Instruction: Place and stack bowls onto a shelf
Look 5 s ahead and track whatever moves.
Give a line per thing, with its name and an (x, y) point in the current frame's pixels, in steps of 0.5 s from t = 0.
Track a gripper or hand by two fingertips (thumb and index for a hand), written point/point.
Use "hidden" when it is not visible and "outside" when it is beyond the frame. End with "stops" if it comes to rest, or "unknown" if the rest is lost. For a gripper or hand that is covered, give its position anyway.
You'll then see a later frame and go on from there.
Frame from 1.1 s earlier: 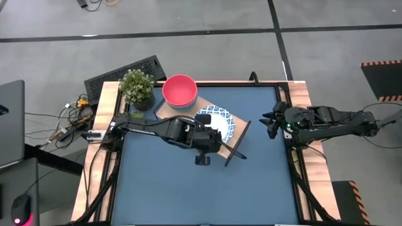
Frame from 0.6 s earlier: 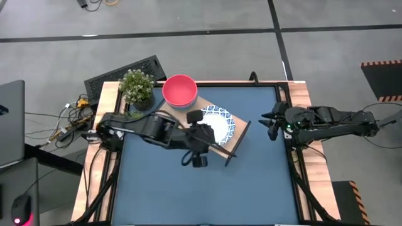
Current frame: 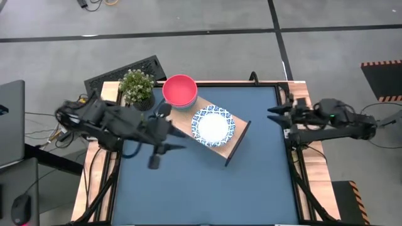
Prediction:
human hand: outside outside outside outside outside outside outside outside (10, 207)/(25, 208) (14, 204)/(31, 205) (14, 202)/(31, 202)
robot's left gripper: (190, 137)/(189, 145) (167, 144)/(165, 150) (153, 146)/(150, 151) (155, 149)/(152, 153) (157, 146)/(155, 150) (156, 150)/(154, 155) (154, 158)/(151, 163) stops
robot's right gripper: (267, 117)/(267, 110) (277, 116)/(276, 110) (265, 128)/(263, 122) (258, 135)/(255, 130) (254, 139)/(252, 133) stops

